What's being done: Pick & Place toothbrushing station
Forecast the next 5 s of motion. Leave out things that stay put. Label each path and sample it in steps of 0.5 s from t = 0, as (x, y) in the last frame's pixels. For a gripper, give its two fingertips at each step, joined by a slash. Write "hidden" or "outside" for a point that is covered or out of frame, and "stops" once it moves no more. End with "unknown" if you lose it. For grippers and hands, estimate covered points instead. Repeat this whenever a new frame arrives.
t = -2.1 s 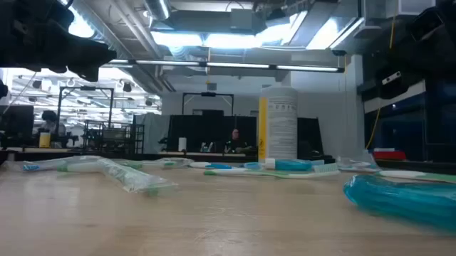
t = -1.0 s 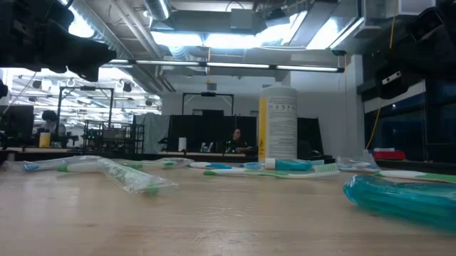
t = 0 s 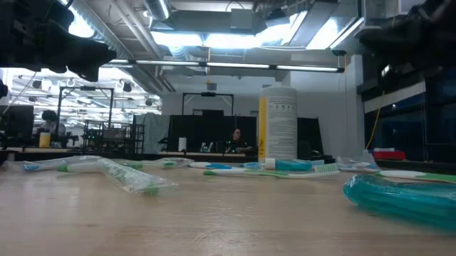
robot's left gripper: (115, 56)/(108, 51) (116, 57)/(109, 52) (116, 32)/(109, 25) (126, 53)/(125, 42) outside outside outside outside outside outside outside
robot's right gripper: (360, 34)/(359, 36) (356, 39)/(355, 42) (352, 48)/(352, 51) (353, 41)/(353, 44) outside outside (388, 12)/(388, 13) (368, 75)/(378, 77) (348, 126)/(366, 129) (341, 148)/(354, 148) (336, 152)/(348, 152)

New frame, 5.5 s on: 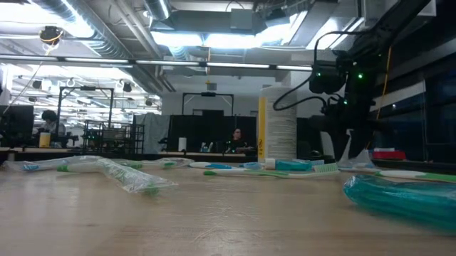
plastic-wrapped toothbrush: (356, 161) (347, 144) (341, 129) hidden hidden hidden hidden hidden hidden hidden (249, 11)
robot's right gripper: (340, 160)/(353, 161) (341, 160)/(341, 160) (314, 96)/(314, 96) outside outside outside outside outside outside outside outside

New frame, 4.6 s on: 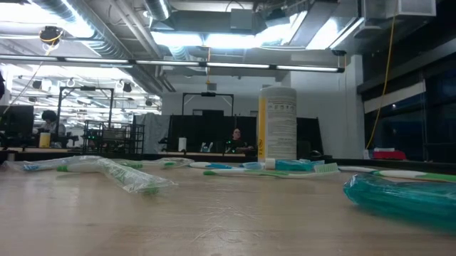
plastic-wrapped toothbrush: hidden (249, 11) (157, 40) (143, 60) (132, 80) (136, 97) (133, 109) (132, 114) (132, 118) (131, 122) (130, 124)
robot's left gripper: outside outside (149, 5)/(150, 5) (124, 26)/(124, 26) (130, 49)/(131, 49) (140, 65)/(141, 65) (138, 75)/(139, 75) (137, 89)/(137, 89) (133, 93)/(137, 93) (134, 83)/(145, 82) (159, 75)/(164, 68)

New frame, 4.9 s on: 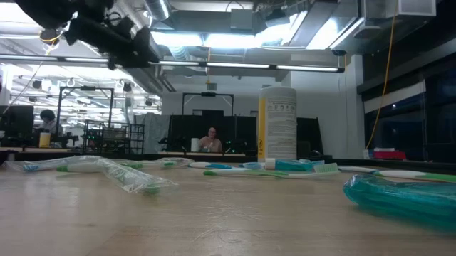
plastic-wrapped blue toothbrush: (52, 164) (52, 164) (52, 164) (52, 164) (52, 164) (52, 164) (61, 160) (105, 139) (131, 103) (137, 93) (141, 93)
robot's left gripper: (154, 67)/(161, 62) (124, 104)/(129, 101) (80, 121)/(94, 119) (78, 140)/(101, 139) (90, 152)/(109, 152) (88, 160)/(104, 160) (94, 162)/(99, 162) (133, 128)/(138, 126) (134, 69)/(137, 67) (139, 62)/(142, 62) (144, 67)/(146, 67)

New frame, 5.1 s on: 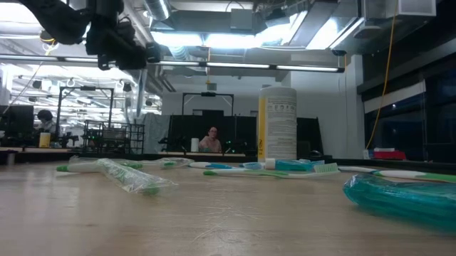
plastic-wrapped blue toothbrush: (141, 94) (141, 98) (138, 102) (138, 109) (139, 114) (138, 119) (132, 128) (128, 133) stops
robot's left gripper: (145, 67)/(147, 67) (145, 74)/(148, 73) (142, 72)/(145, 72) (141, 79)/(144, 79) (146, 86)/(149, 86) (146, 91)/(152, 91) (145, 60)/(153, 59) (136, 49)/(142, 50) (147, 75)/(156, 76) (153, 100)/(160, 100) (153, 100)/(162, 100)

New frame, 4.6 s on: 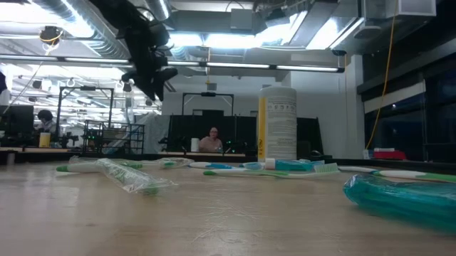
plastic-wrapped blue toothbrush: (128, 133) (128, 133) (128, 133) (128, 133) (137, 124) (144, 116) (142, 119) (137, 127) (135, 130) stops
robot's left gripper: (156, 100)/(162, 100) (151, 101)/(161, 101) (150, 110)/(157, 110) (151, 110)/(152, 110) (157, 101)/(158, 101) (151, 76)/(151, 76) (142, 81)/(142, 81) (150, 76)/(152, 76) (171, 93)/(173, 89) (208, 113)/(203, 113) (239, 135)/(234, 137)

